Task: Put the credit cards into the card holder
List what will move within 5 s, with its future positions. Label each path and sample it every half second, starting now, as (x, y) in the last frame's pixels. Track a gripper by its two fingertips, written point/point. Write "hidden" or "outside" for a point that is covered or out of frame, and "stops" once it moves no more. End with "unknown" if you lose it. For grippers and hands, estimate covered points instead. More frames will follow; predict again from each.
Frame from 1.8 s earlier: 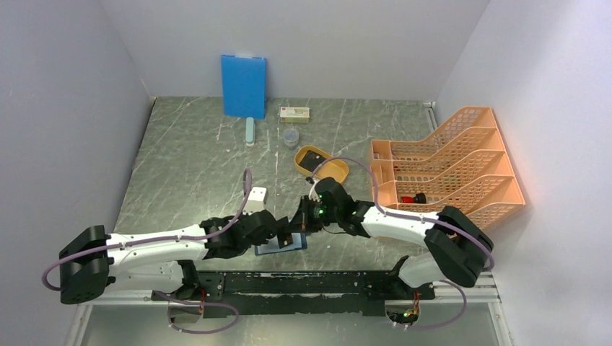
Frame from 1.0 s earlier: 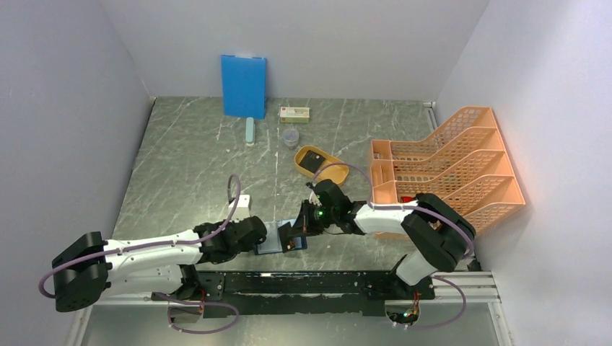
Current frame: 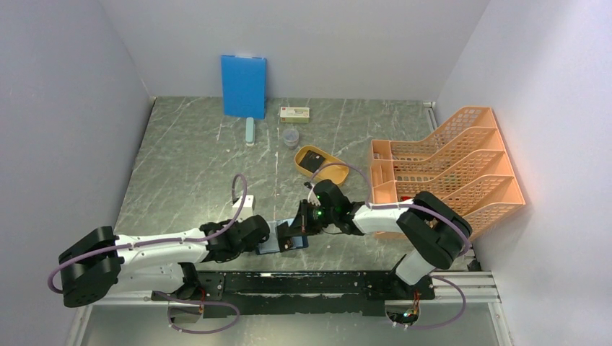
black credit card: (285, 236) (285, 235) (285, 233) (285, 232) (286, 233) (285, 235) (280, 236) (275, 237) stops
robot's right gripper: (286, 234)/(286, 234) (287, 232)/(287, 232) (287, 230)/(287, 230) (287, 230)/(287, 230) (286, 231)/(286, 231) (282, 232)/(282, 232) (281, 232)/(289, 235) (274, 235)/(282, 237) (272, 235)/(282, 236) (276, 232)/(285, 233) (285, 231)/(287, 231)

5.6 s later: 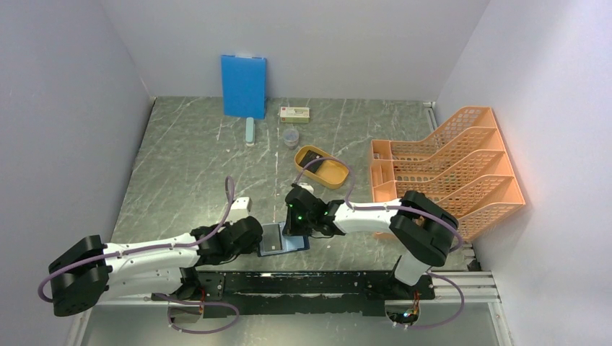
black credit card: (271, 238) (271, 238) (271, 238) (270, 239) (270, 240) (270, 239) (270, 239) (275, 238) (283, 236) hidden hidden
robot's left gripper: (254, 240)/(255, 240) (254, 240)/(256, 240) (255, 240)/(256, 240) (255, 240)/(256, 240) (249, 240)/(251, 240) (248, 236)/(254, 235) (248, 239)/(253, 239) (261, 241)/(265, 241) (265, 234)/(268, 234) (261, 236)/(263, 236) (260, 236)/(262, 236)
robot's right gripper: (283, 232)/(284, 232) (283, 233)/(284, 233) (281, 234)/(281, 234) (279, 235)/(279, 235) (280, 221)/(292, 220) (304, 229)/(319, 228) (309, 229)/(315, 228) (316, 223)/(316, 223) (300, 216)/(300, 216) (281, 219)/(282, 219) (268, 227)/(268, 227)

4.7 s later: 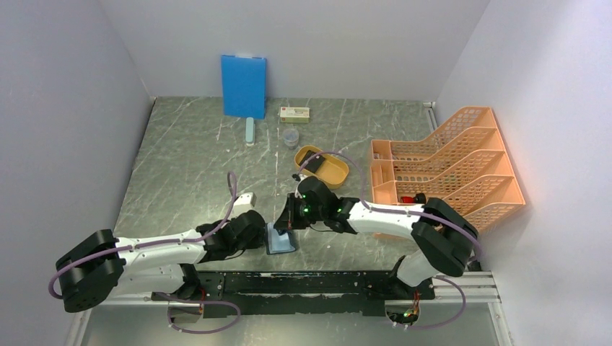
dark blue card holder: (281, 238) (280, 241) (282, 239) (285, 236) (285, 238) (280, 240) (273, 239) (268, 237) stops
robot's left gripper: (261, 236)/(263, 236) (259, 237)/(261, 237) (258, 237)/(259, 237) (259, 236)/(261, 236) (267, 233)/(268, 233) (264, 234)/(265, 234) (251, 228)/(251, 228) (235, 210)/(239, 209) (263, 230)/(268, 230) stops
robot's right gripper: (275, 226)/(276, 226) (263, 235)/(264, 235) (266, 223)/(278, 220) (315, 215)/(320, 215) (297, 227)/(301, 226) (285, 239)/(289, 238) (276, 237)/(281, 236) (272, 234)/(277, 233) (271, 233)/(277, 233) (278, 238)/(287, 237) (278, 242)/(288, 243)

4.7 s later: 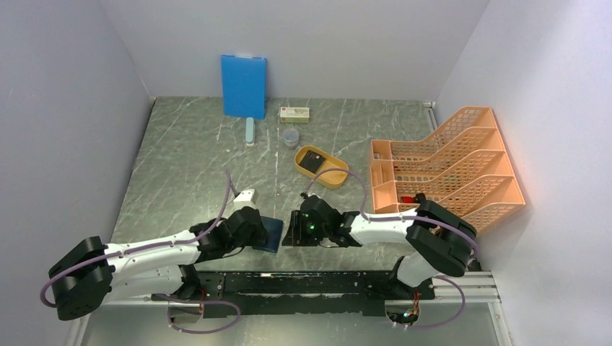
dark blue card holder: (268, 234) (263, 233) (264, 233) (270, 231) (283, 226) (289, 225) (286, 224) stops
robot's left gripper: (263, 232)/(266, 232) (257, 230)/(263, 230) (250, 232)/(259, 232) (257, 234)/(261, 234) (273, 232)/(276, 231) (278, 231)/(279, 231) (271, 234)/(273, 234) (273, 228)/(274, 228) stops
robot's right gripper: (283, 243)/(292, 243) (277, 241)/(287, 242) (273, 238)/(284, 239) (279, 234)/(289, 235) (293, 229)/(302, 232) (288, 220)/(294, 220) (279, 226)/(283, 226) (277, 225)/(280, 225) (277, 225)/(283, 226) (290, 223)/(300, 224) (291, 228)/(301, 231)

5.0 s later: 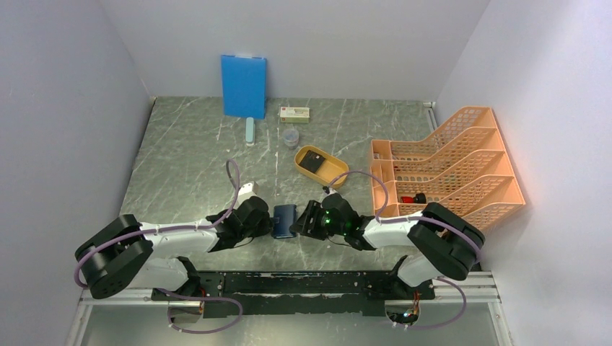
dark blue card holder: (284, 222) (285, 222) (287, 223) (288, 192) (290, 154) (289, 153) (287, 160) (288, 160) (287, 161) (285, 161) (273, 177)
robot's left gripper: (272, 225)/(273, 225) (272, 225)/(273, 224) (274, 224)/(275, 224) (264, 229)/(267, 228) (231, 169)/(250, 165) (234, 157)/(255, 158) (256, 157)/(278, 156) (273, 168)/(288, 165) (272, 165)/(284, 161) (279, 161)/(280, 161) (254, 164)/(257, 164)
robot's right gripper: (290, 227)/(300, 231) (287, 226)/(294, 230) (285, 228)/(289, 230) (290, 223)/(292, 224) (297, 167)/(301, 164) (301, 154)/(303, 151) (294, 161)/(296, 159) (296, 160)/(298, 158) (294, 162)/(296, 160) (294, 164)/(297, 161) (266, 203)/(288, 170)

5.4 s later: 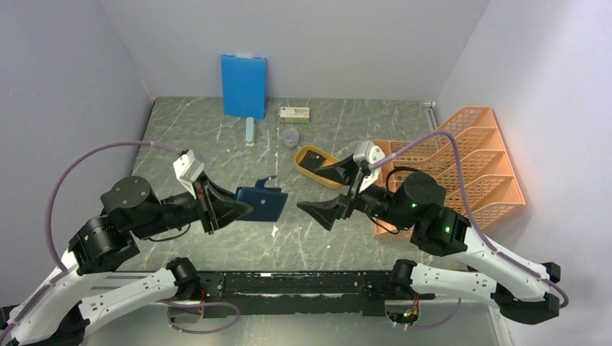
dark blue card holder: (260, 204) (276, 230) (280, 235) (279, 236) (279, 235) (279, 233) (277, 225) (276, 211) stops
robot's left gripper: (252, 202)/(253, 205) (268, 227)/(268, 230) (275, 231)/(275, 234) (270, 233)/(270, 236) (270, 232)/(270, 235) (269, 230)/(269, 233) (268, 222)/(268, 225) (268, 207)/(269, 209) (270, 207)/(272, 208) stops
robot's right gripper: (297, 202)/(313, 172) (300, 214)/(307, 187) (297, 219)/(303, 189) (297, 224)/(301, 197) (294, 219)/(296, 203) (293, 213)/(293, 209) (291, 209)/(291, 209) (289, 197)/(289, 197) stops

